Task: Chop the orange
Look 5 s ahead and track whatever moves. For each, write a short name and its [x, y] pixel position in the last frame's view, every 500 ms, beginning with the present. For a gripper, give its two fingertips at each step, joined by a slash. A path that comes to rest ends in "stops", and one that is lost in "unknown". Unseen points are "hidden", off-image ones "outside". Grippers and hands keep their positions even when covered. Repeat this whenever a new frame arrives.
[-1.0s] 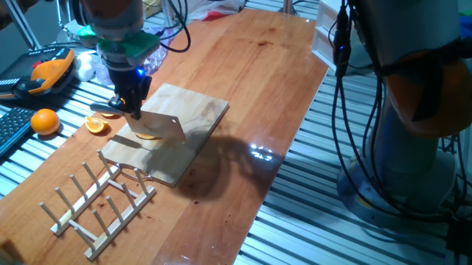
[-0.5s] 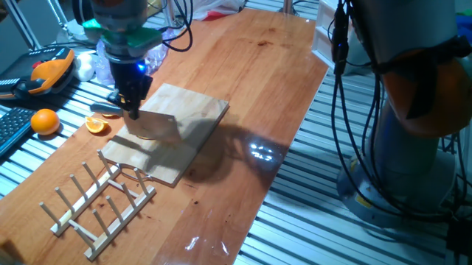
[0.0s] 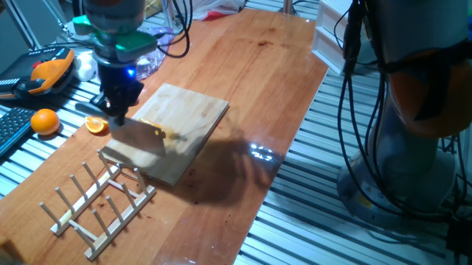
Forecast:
steel cleaver: [131, 133] [128, 136] [125, 138] [125, 137] [124, 137] [117, 147] [110, 157] [108, 167] [110, 170] [113, 174] [113, 175]
gripper: [117, 123]/[118, 123] [112, 129]/[113, 128] [113, 129]/[114, 128] [114, 128]/[114, 128] [111, 128]/[112, 128] [96, 139]/[97, 139] [94, 147]/[94, 147] [92, 155]/[93, 155] [98, 163]/[98, 162] [99, 166]/[100, 165] [100, 167]/[100, 166]

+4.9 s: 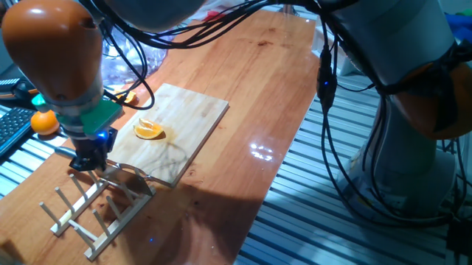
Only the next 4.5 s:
gripper: [99, 166]/[100, 166] [99, 168]/[100, 167] [99, 170]/[101, 167] [92, 160]/[95, 157] [98, 144]/[98, 144] [105, 134]/[105, 134] stops

